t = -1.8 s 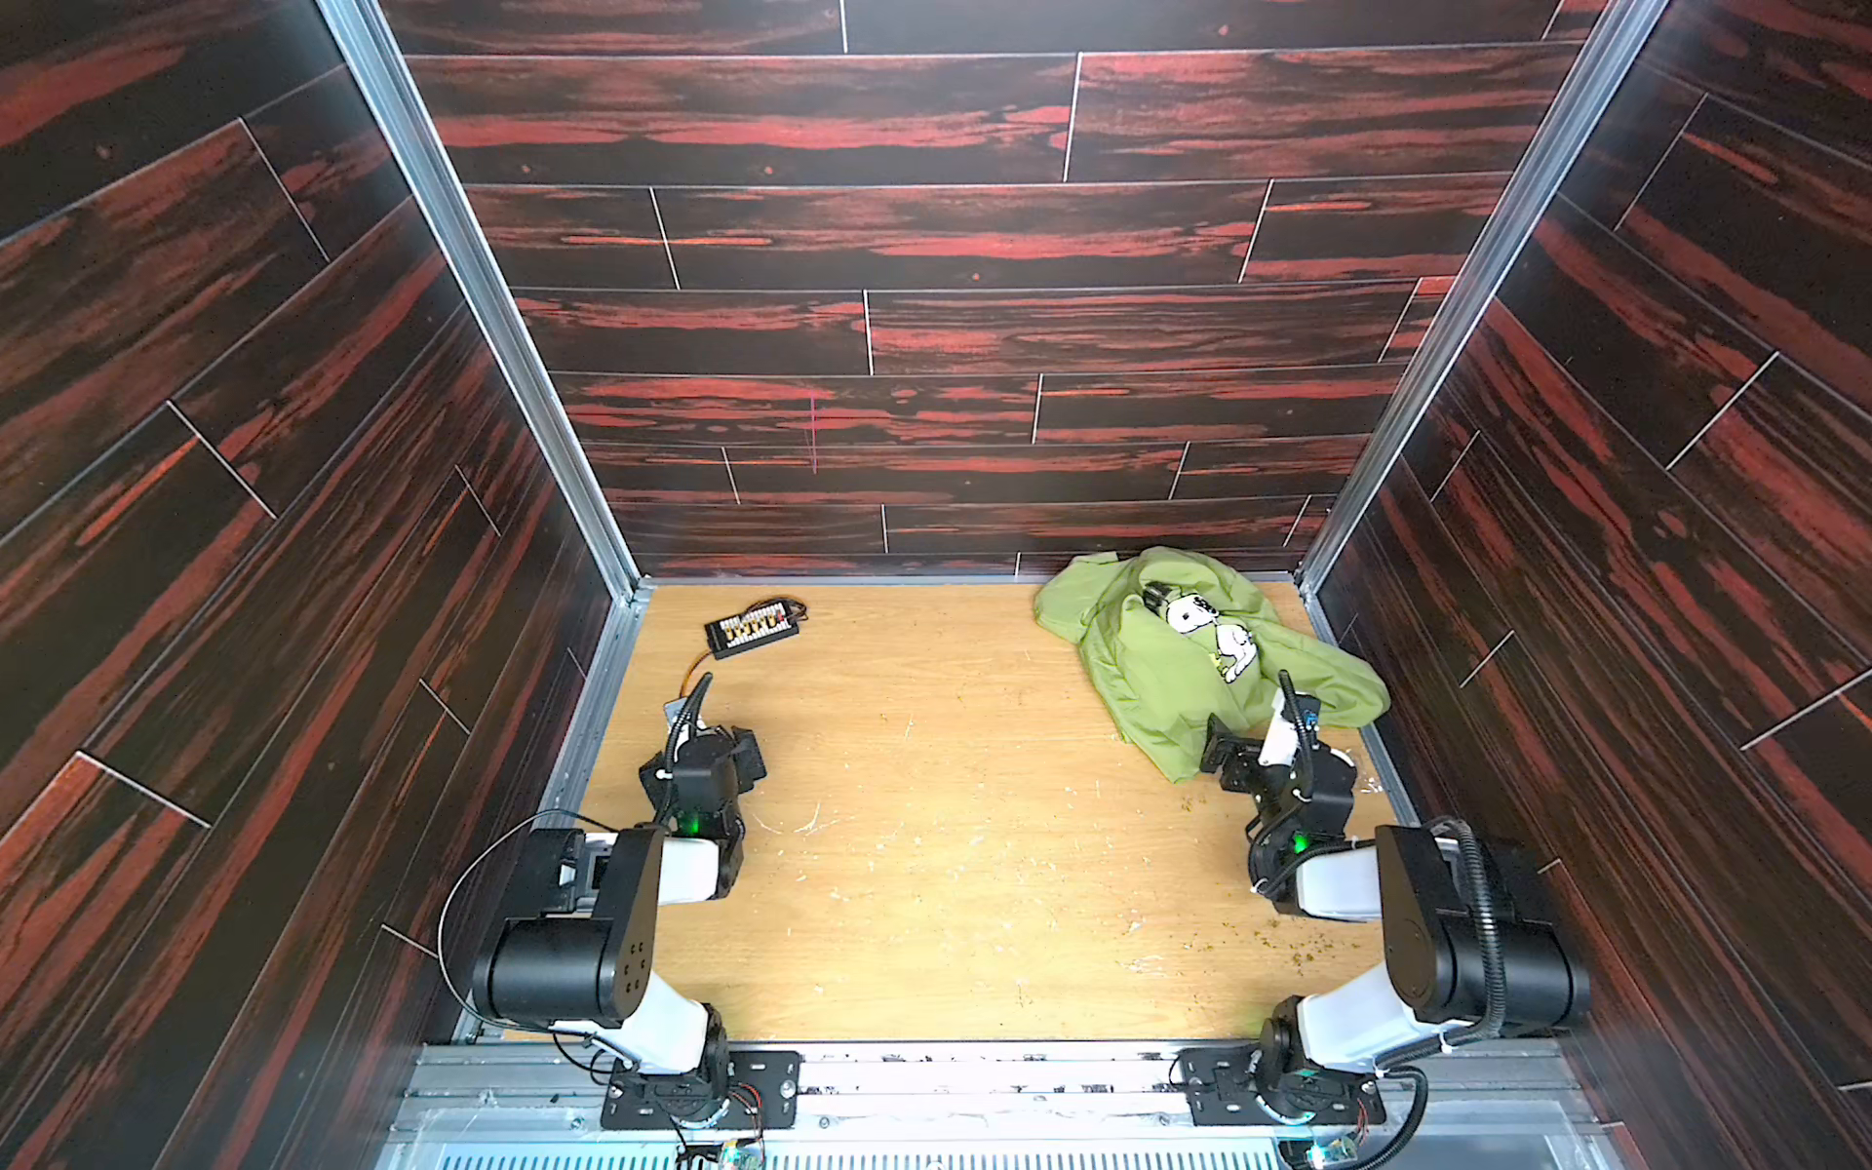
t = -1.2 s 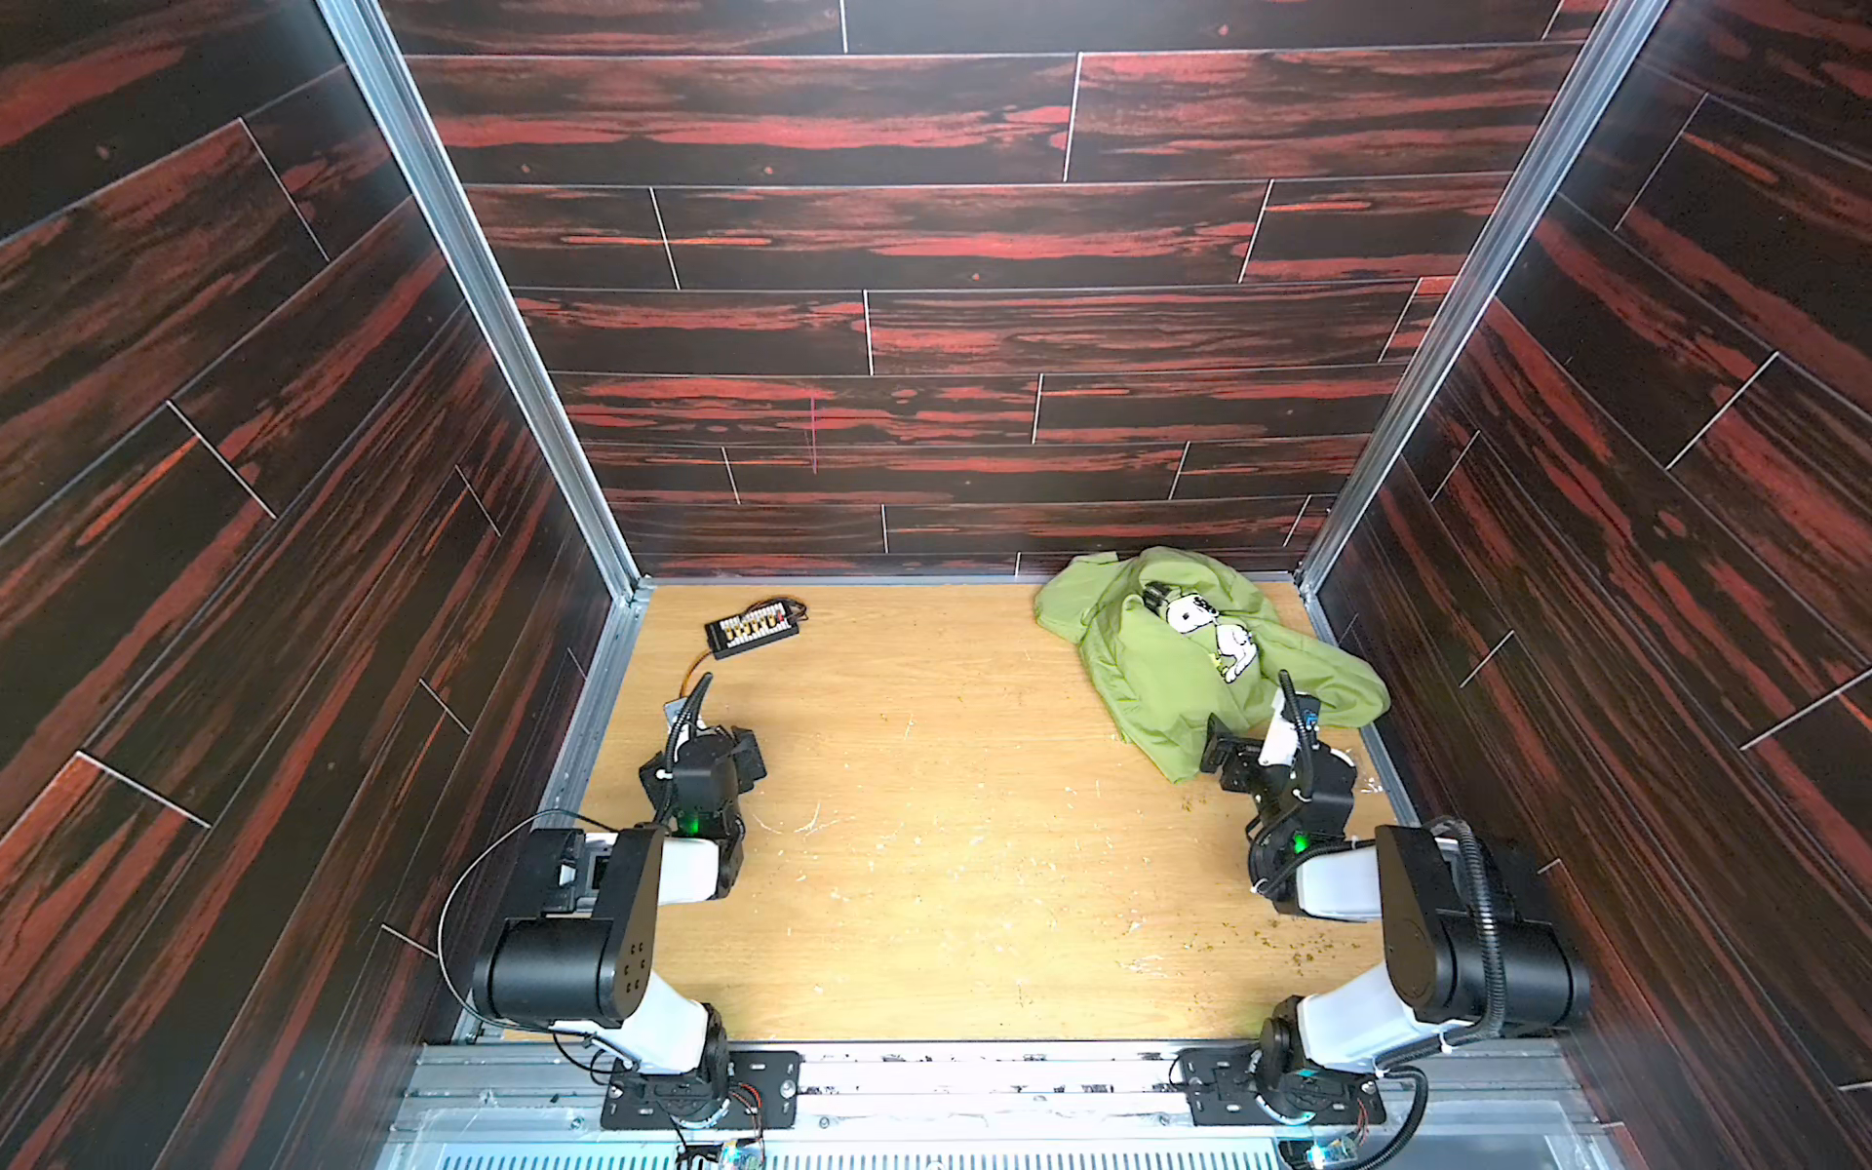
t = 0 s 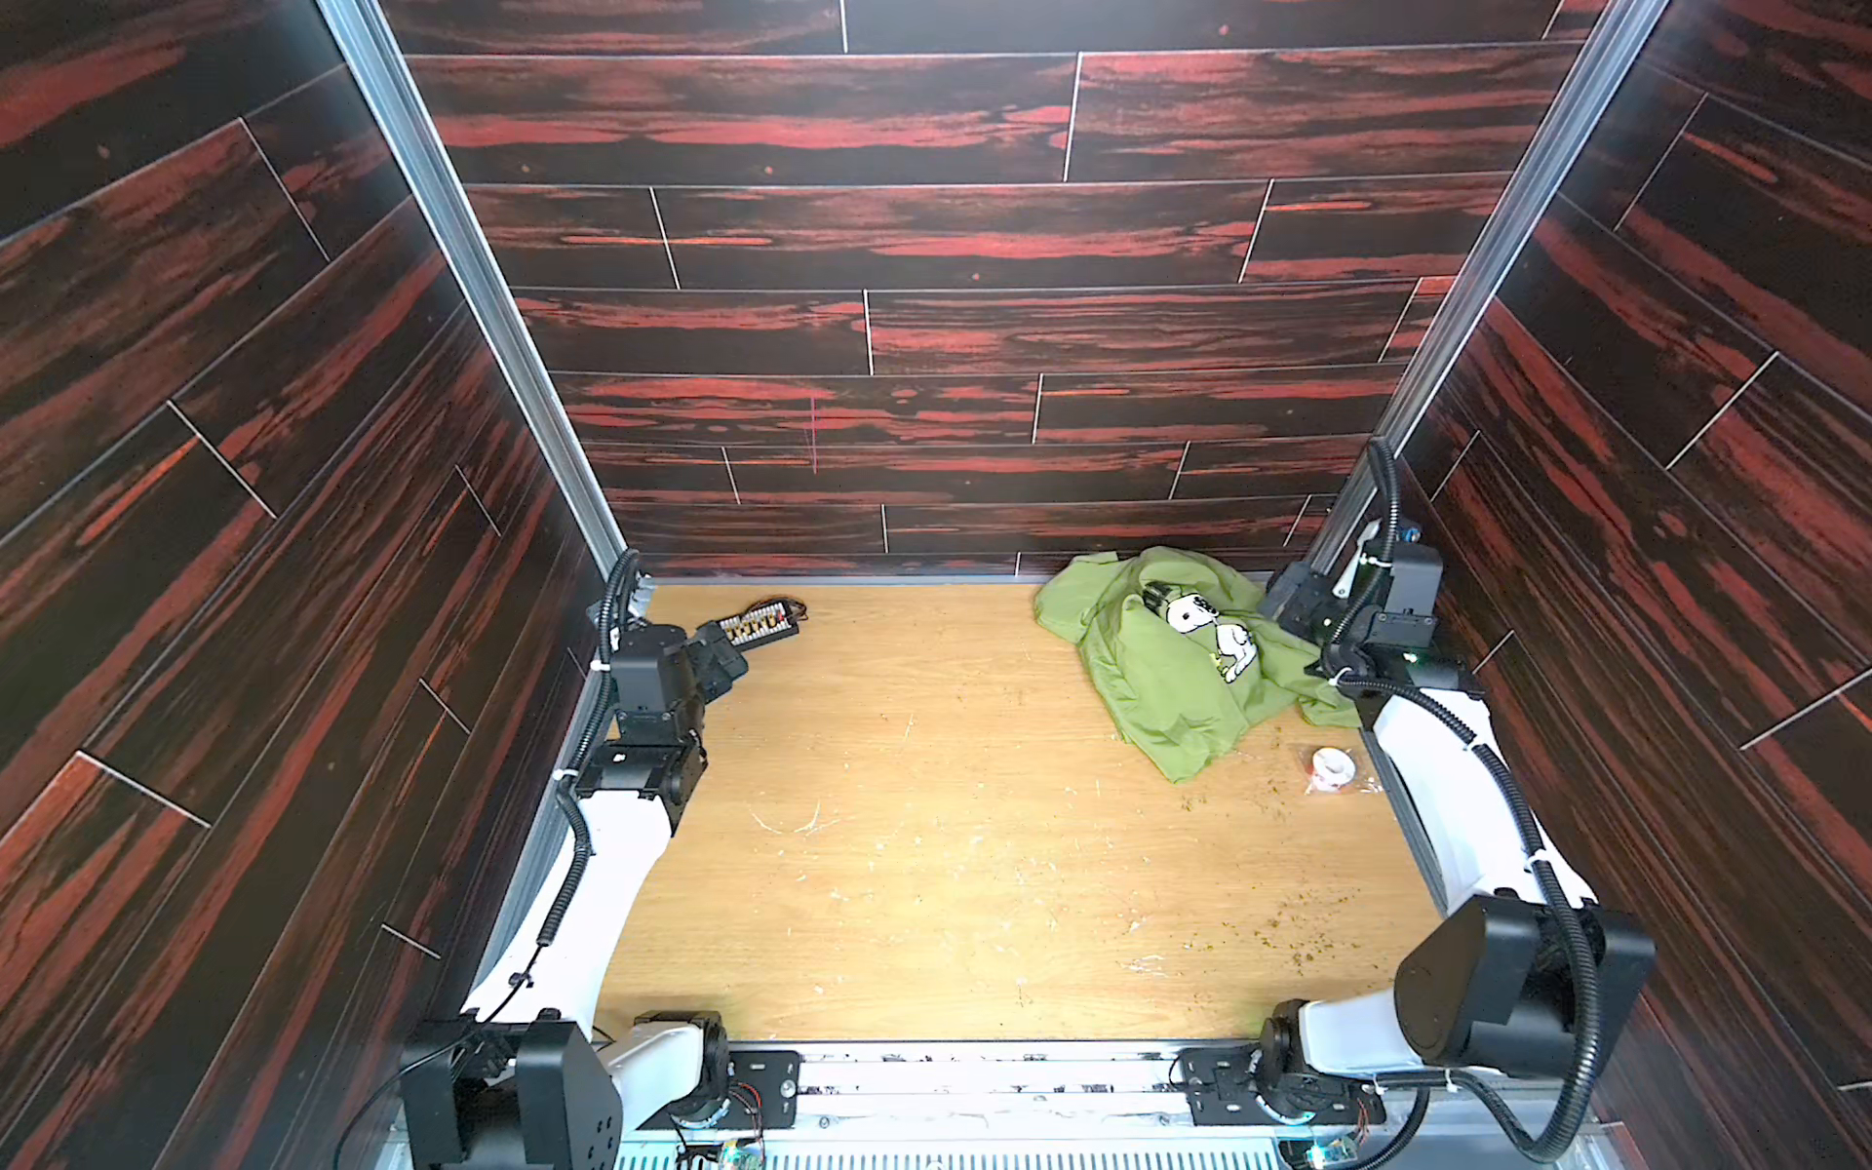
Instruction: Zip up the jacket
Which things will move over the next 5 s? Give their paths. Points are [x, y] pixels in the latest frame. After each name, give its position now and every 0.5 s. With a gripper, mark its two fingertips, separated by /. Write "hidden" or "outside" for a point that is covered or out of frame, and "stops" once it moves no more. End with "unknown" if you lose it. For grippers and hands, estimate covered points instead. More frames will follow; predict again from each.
green jacket with white lining: [1193, 652] [1193, 652] [1193, 652] [1166, 652] [1150, 652] [1150, 652] [1128, 654] [1022, 660] [930, 680] [1048, 749] [1053, 754]
robot's left gripper: [645, 672]/[712, 630] [785, 674]/[824, 629] [903, 698]/[937, 664] [905, 672]/[933, 644] [869, 675]/[892, 649] [844, 702]/[879, 663] [829, 733]/[876, 688] [819, 728]/[864, 681] [790, 717]/[831, 666] [780, 721]/[824, 671] [823, 775]/[870, 731]
robot's right gripper: [1277, 578]/[1346, 613] [1233, 596]/[1266, 625] [1209, 579]/[1256, 609] [1159, 600]/[1160, 601] [1040, 557]/[1040, 558] [1086, 575]/[1135, 586] [1098, 609]/[1124, 613] [1043, 582]/[1044, 582] [997, 527]/[998, 527] [1168, 625]/[1199, 655] [1072, 641]/[1117, 656]

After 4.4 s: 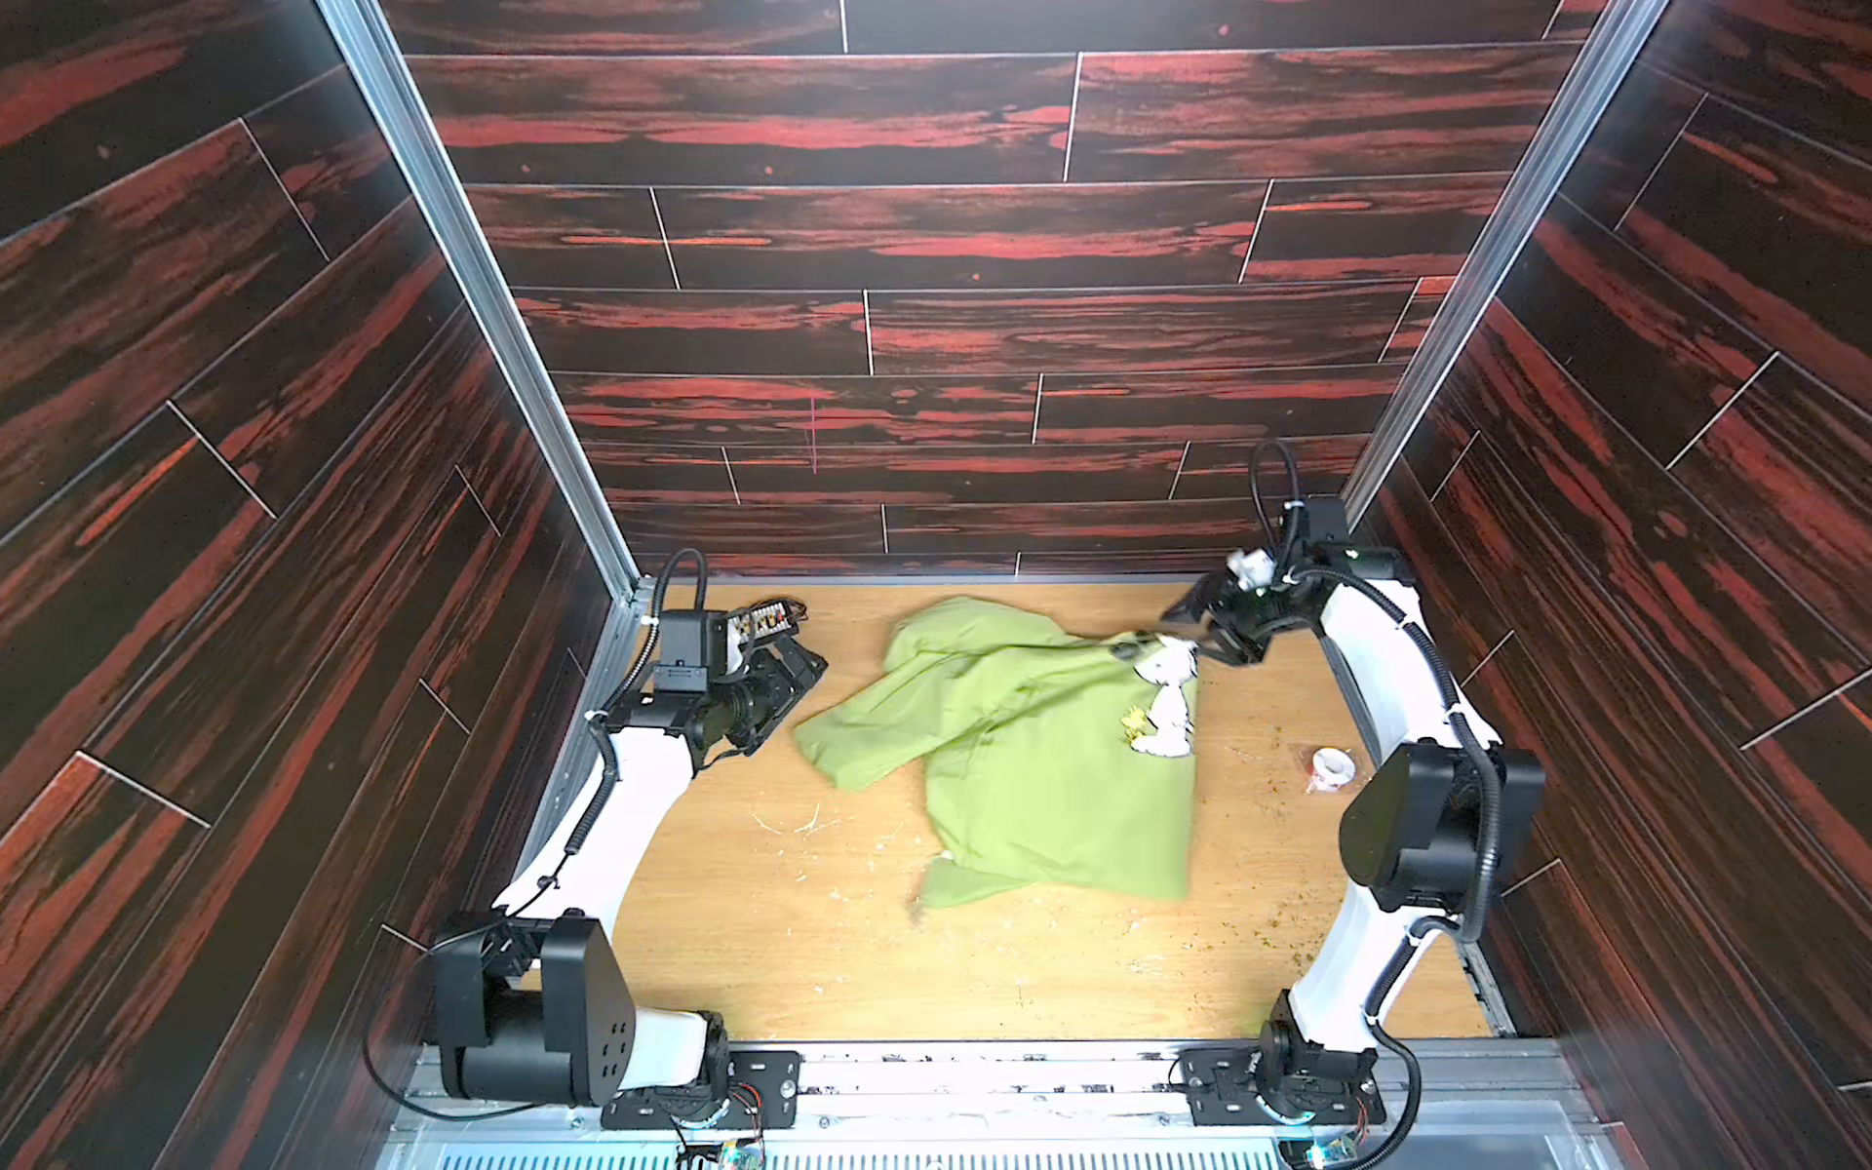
green jacket with white lining: [1047, 749] [1052, 754] [1058, 752] [1068, 754] [1073, 755] [1077, 755] [1097, 753] [1106, 754] [1106, 755] [1097, 763] [1069, 764]
robot's left gripper: [780, 715]/[824, 665] [816, 772]/[863, 726] [873, 721]/[873, 720] [970, 625]/[970, 625] [1005, 606]/[1006, 605] [1013, 595]/[1040, 565] [932, 587]/[970, 557] [920, 663]/[958, 639] [957, 652]/[958, 651] [930, 663]/[931, 662] [905, 617]/[905, 617]
robot's right gripper: [1163, 616]/[1188, 644] [1085, 632]/[1129, 649] [1053, 659]/[1098, 672] [1012, 655]/[1047, 687] [1005, 652]/[1021, 689] [1080, 624]/[1081, 625] [1218, 640]/[1218, 641] [1232, 637]/[1273, 669] [1023, 703]/[1071, 717] [997, 748]/[1037, 757] [1027, 769]/[1027, 769]

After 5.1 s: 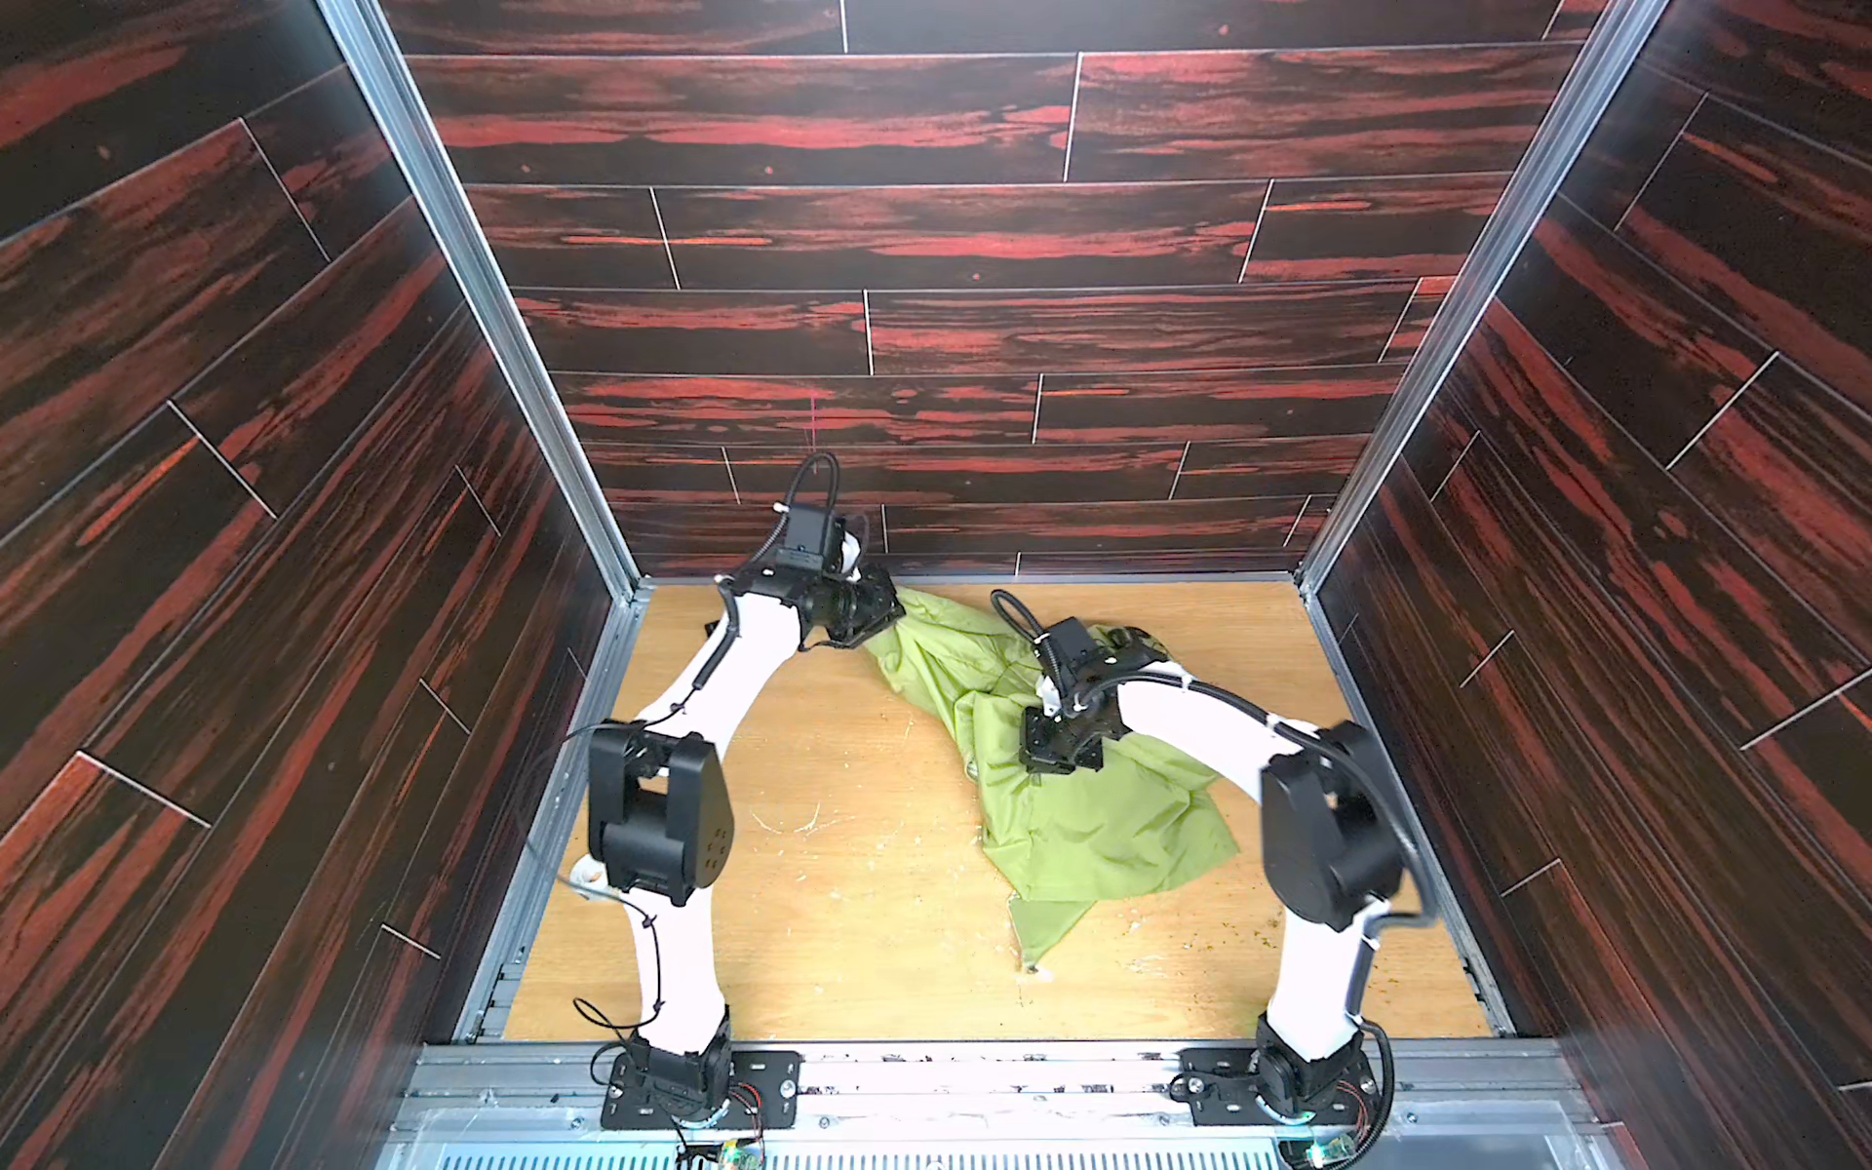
green jacket with white lining: [1065, 763] [977, 693] [983, 697] [1003, 717] [1033, 747] stops
robot's left gripper: [901, 611]/[902, 611] [860, 489]/[861, 488] [794, 441]/[795, 440] [830, 474]/[831, 474] [864, 533]/[897, 505] [851, 631]/[891, 607] [898, 693]/[936, 673] [910, 702]/[937, 688] [932, 688]/[933, 687] [923, 583]/[924, 582] [925, 588]/[934, 576]
robot's right gripper: [1030, 768]/[1031, 768] [1056, 682]/[1057, 682] [1144, 587]/[1145, 587] [1194, 602]/[1195, 602] [1231, 606]/[1260, 637] [1178, 702]/[1215, 730] [1167, 785]/[1203, 817] [1177, 789]/[1218, 821] [1182, 799]/[1189, 805] [1187, 783]/[1187, 784] [1198, 830]/[1216, 846]

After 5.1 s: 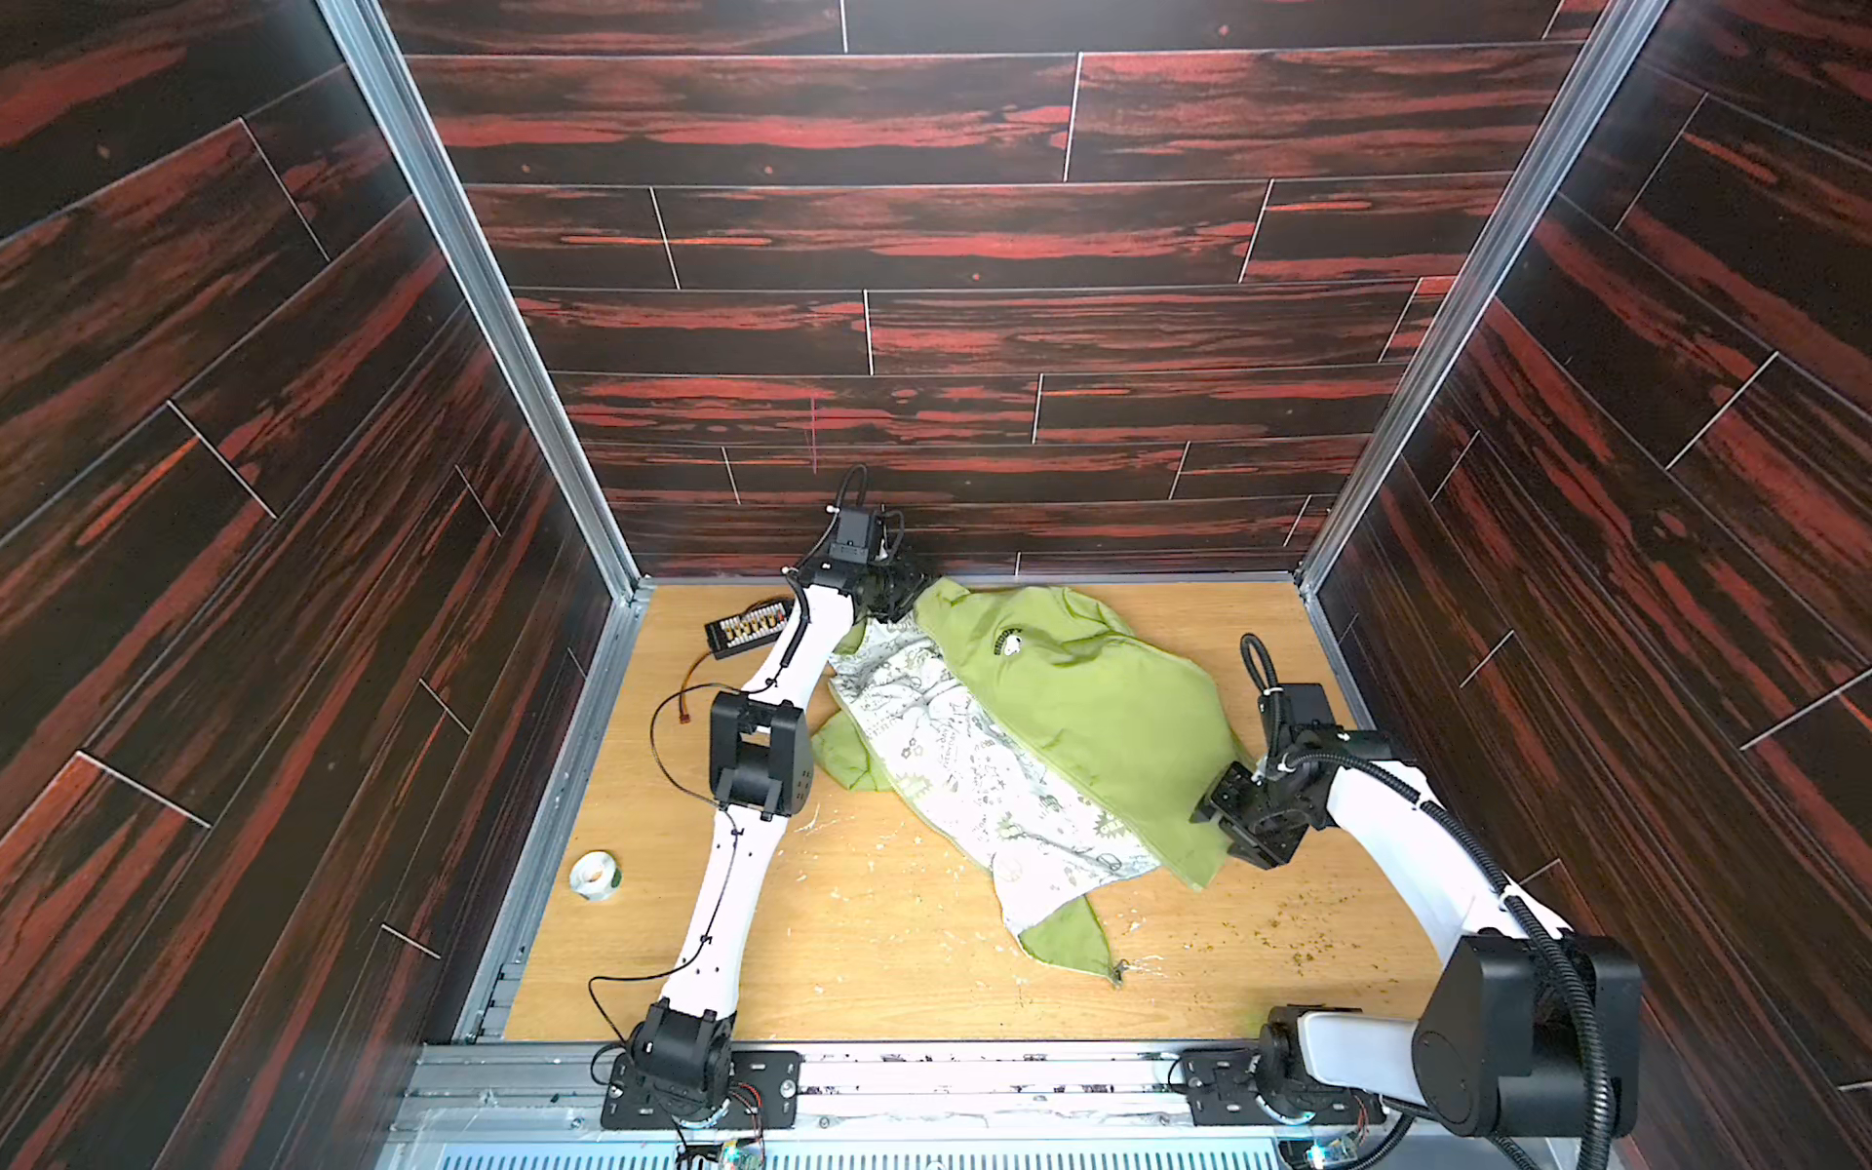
green jacket with white lining: [1027, 746] [1027, 743] [1027, 743] [1027, 743] [1027, 743] [974, 750] stops
robot's left gripper: [917, 597]/[937, 573] [849, 611]/[885, 586] [808, 719]/[840, 690] [843, 696]/[845, 695] [845, 694]/[846, 692] [795, 629]/[796, 628] [841, 559]/[843, 558] [930, 609]/[953, 585] [841, 612]/[877, 582] [830, 727]/[863, 699] [851, 686]/[851, 685]
robot's right gripper: [1193, 819]/[1228, 849] [1093, 779]/[1137, 791] [1010, 884]/[1054, 870] [1003, 937]/[1046, 918] [1035, 936]/[1038, 935] [966, 865]/[967, 864] [1053, 885]/[1060, 890] [1066, 823]/[1101, 844] [1007, 815]/[1046, 824] [999, 797]/[1001, 798] [1075, 734]/[1115, 757]

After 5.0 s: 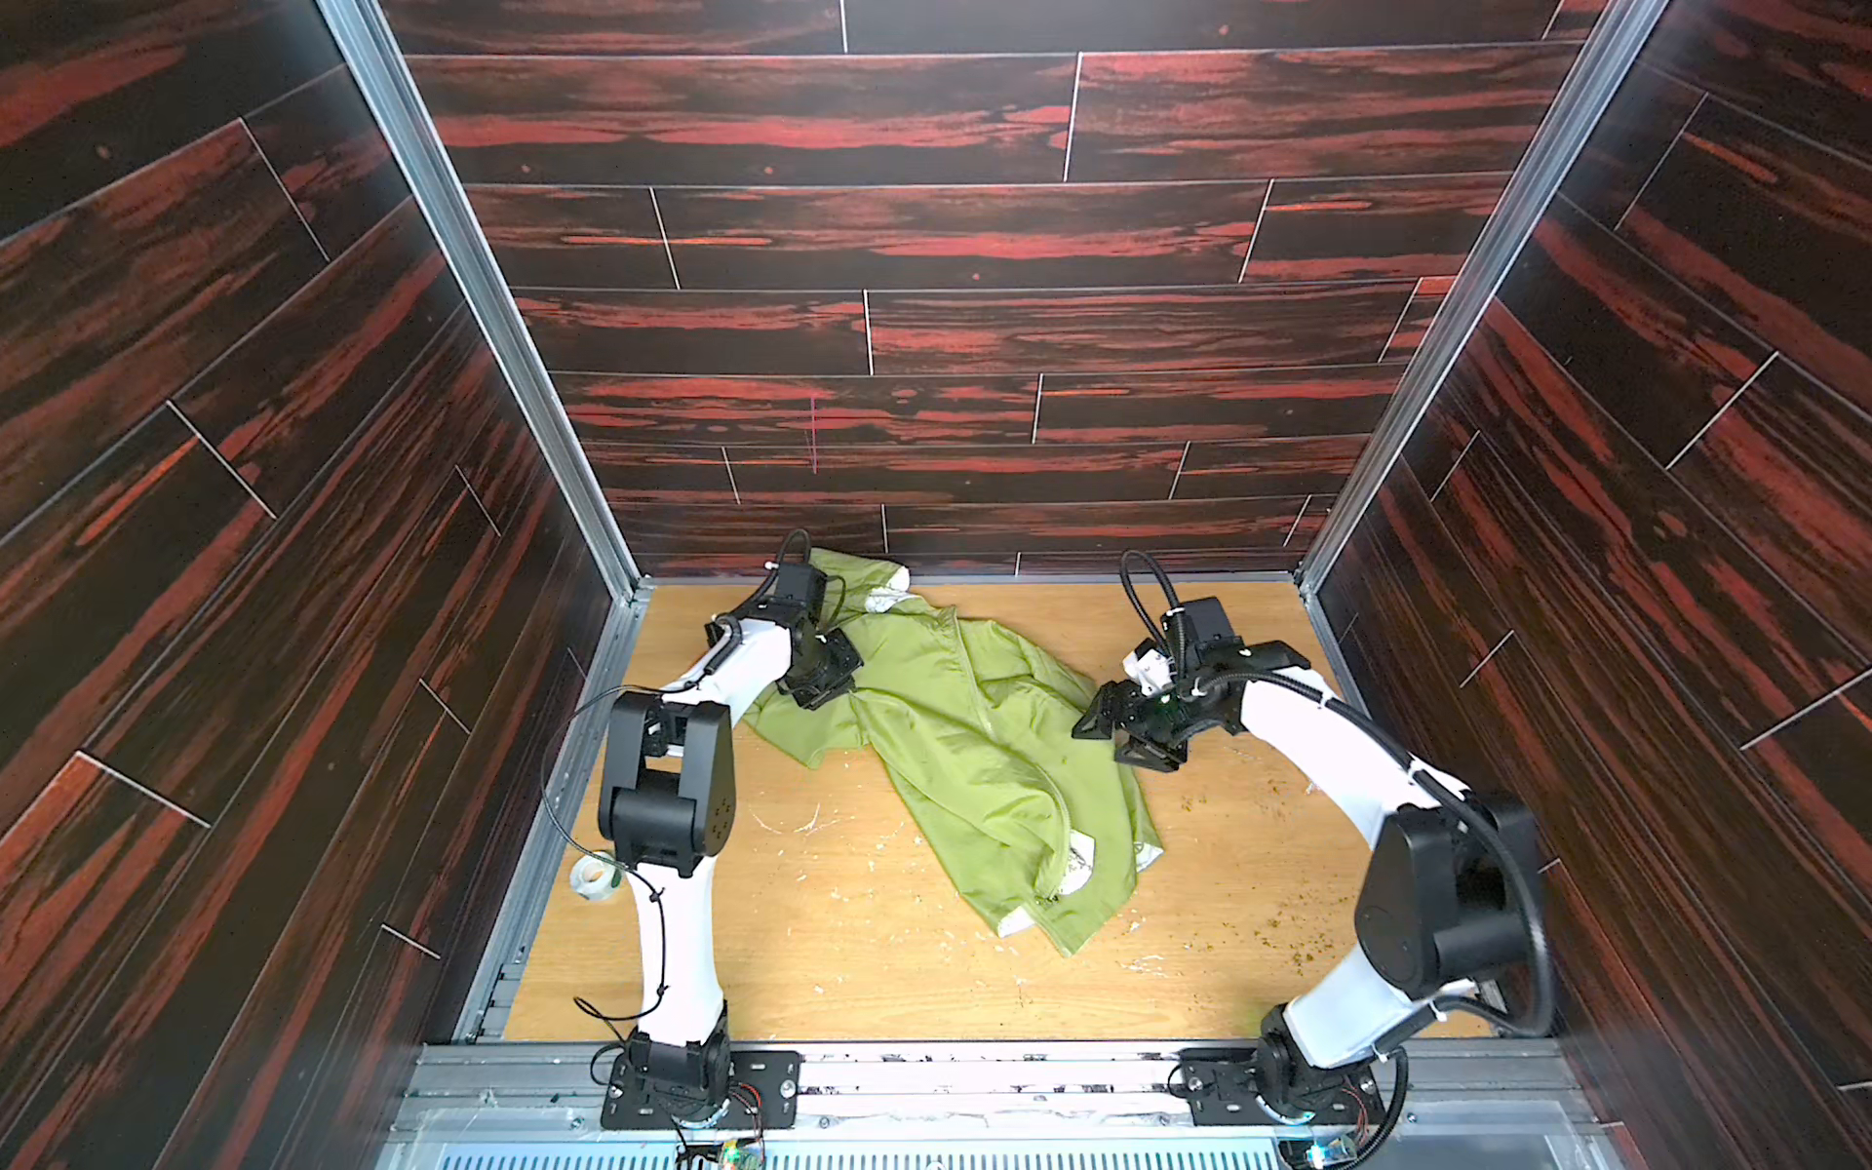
green jacket with white lining: [965, 740] [965, 737] [1007, 749] stops
robot's left gripper: [851, 686]/[851, 685] [856, 684]/[857, 683] [916, 641]/[918, 640] [874, 682]/[907, 661] [884, 856]/[917, 841] [932, 873]/[967, 863] [937, 865]/[965, 857] [962, 856]/[991, 851] [980, 868]/[999, 865] [974, 858]/[975, 858] [865, 837]/[866, 836]
robot's right gripper: [1075, 734]/[1115, 757] [1085, 761]/[1087, 762] [1114, 816]/[1124, 823] [1107, 741]/[1141, 761] [1002, 828]/[1039, 843] [1002, 841]/[1005, 843] [1083, 802]/[1097, 816] [1091, 808]/[1114, 832] [1049, 838]/[1083, 859] [1037, 820]/[1040, 822] [946, 777]/[947, 779]

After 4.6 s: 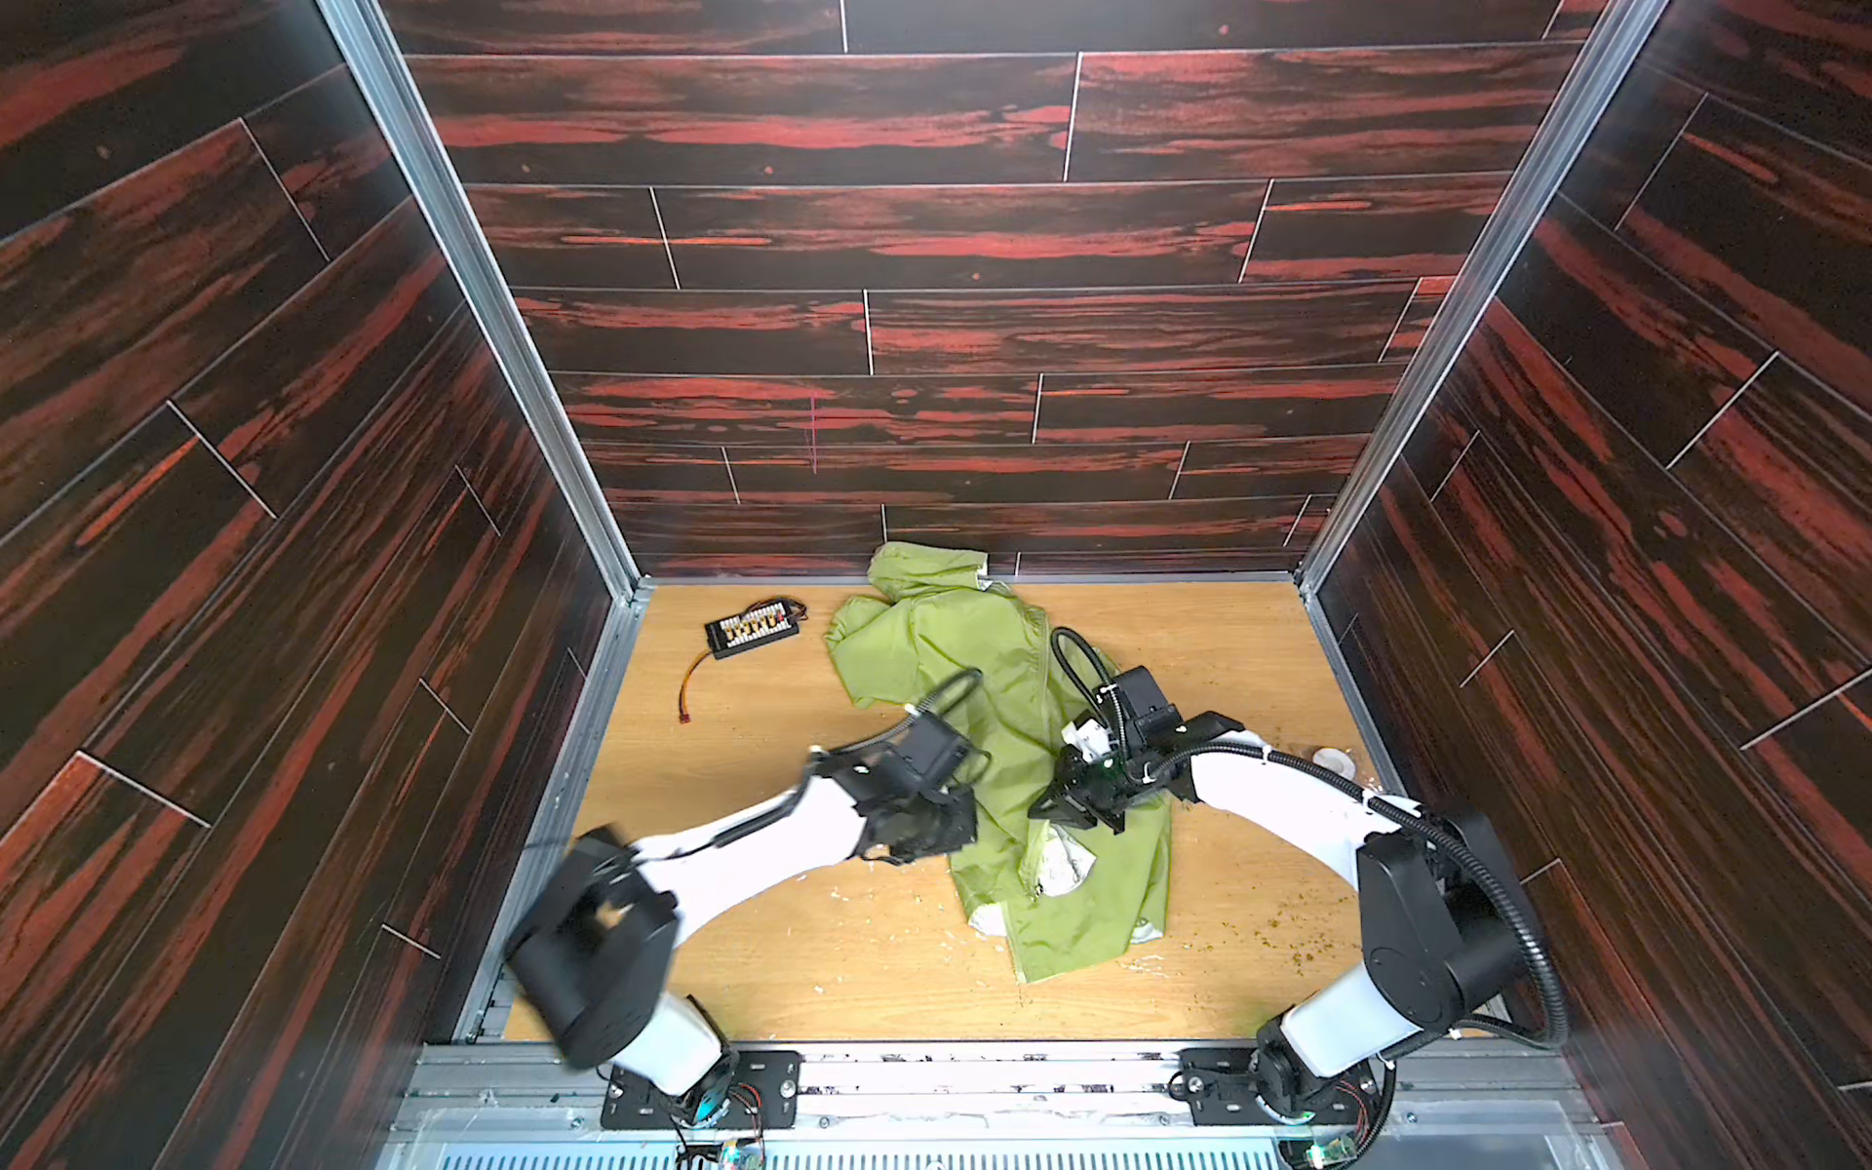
robot's left gripper: [963, 835]/[964, 835] [841, 832]/[848, 829] [813, 821]/[847, 799] [899, 833]/[935, 818] [941, 838]/[980, 825] [942, 849]/[990, 848] [959, 856]/[996, 863] [953, 844]/[954, 844] [864, 870]/[865, 870] [817, 874]/[859, 850] [833, 832]/[854, 792]
robot's right gripper: [1029, 814]/[1032, 816] [919, 764]/[920, 766] [930, 795]/[931, 799] [1018, 797]/[1023, 810] [1054, 785]/[1075, 813] [1052, 836]/[1079, 856] [1050, 853]/[1069, 866] [1032, 850]/[1035, 851] [946, 822]/[947, 823] [917, 807]/[918, 809] [863, 725]/[864, 726]

